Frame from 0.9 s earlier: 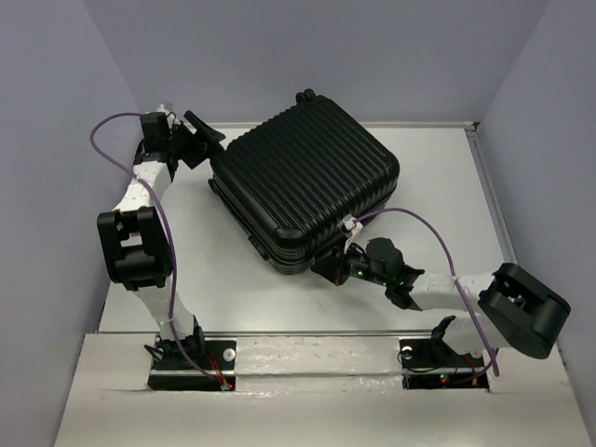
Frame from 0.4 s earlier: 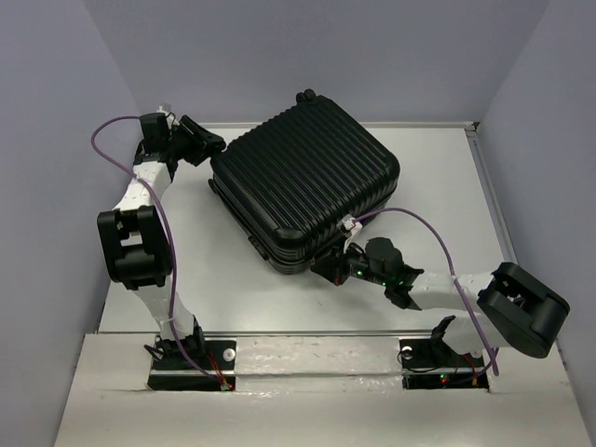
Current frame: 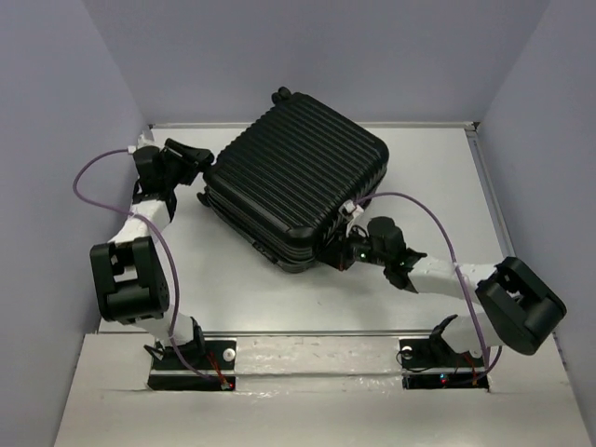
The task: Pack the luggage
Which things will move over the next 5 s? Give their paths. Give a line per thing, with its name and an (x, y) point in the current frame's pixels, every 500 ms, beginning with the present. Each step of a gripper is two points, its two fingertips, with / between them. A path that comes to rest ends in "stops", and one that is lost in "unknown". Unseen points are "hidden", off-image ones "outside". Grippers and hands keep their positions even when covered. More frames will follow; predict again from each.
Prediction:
black ribbed suitcase: (294, 180) (287, 189) (277, 176) (290, 163) (283, 159) (289, 161) (292, 161) (297, 159) (307, 156) (313, 155) (314, 156)
robot's left gripper: (203, 163)/(210, 152) (187, 184)/(192, 172) (181, 192)/(185, 180) (229, 205)/(235, 194) (296, 233)/(296, 233) (274, 214)/(290, 211) (232, 219)/(263, 220) (247, 223)/(257, 224) (294, 225)/(298, 225) (314, 223)/(317, 222) (308, 224)/(311, 224)
robot's right gripper: (315, 253)/(315, 253) (306, 282)/(306, 282) (316, 246)/(316, 246) (289, 240)/(289, 240) (292, 232)/(292, 232) (353, 203)/(353, 203) (352, 206)/(352, 206) (349, 208)/(349, 208) (277, 251)/(277, 251) (272, 260)/(272, 260) (322, 249)/(336, 246)

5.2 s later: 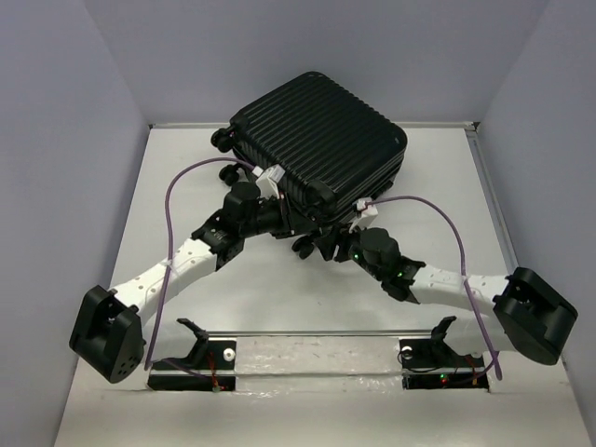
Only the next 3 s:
robot's left gripper: (313, 224)/(316, 224) (321, 224)/(323, 223) (329, 224)/(332, 223) (328, 222)/(330, 221) (329, 222)/(331, 221) (283, 194)/(303, 193) (196, 193)/(228, 193)
robot's right gripper: (315, 237)/(330, 234) (322, 228)/(330, 227) (322, 225)/(322, 225) (299, 223)/(299, 223) (296, 233)/(306, 234) (311, 251)/(328, 244) (386, 230)/(406, 211)

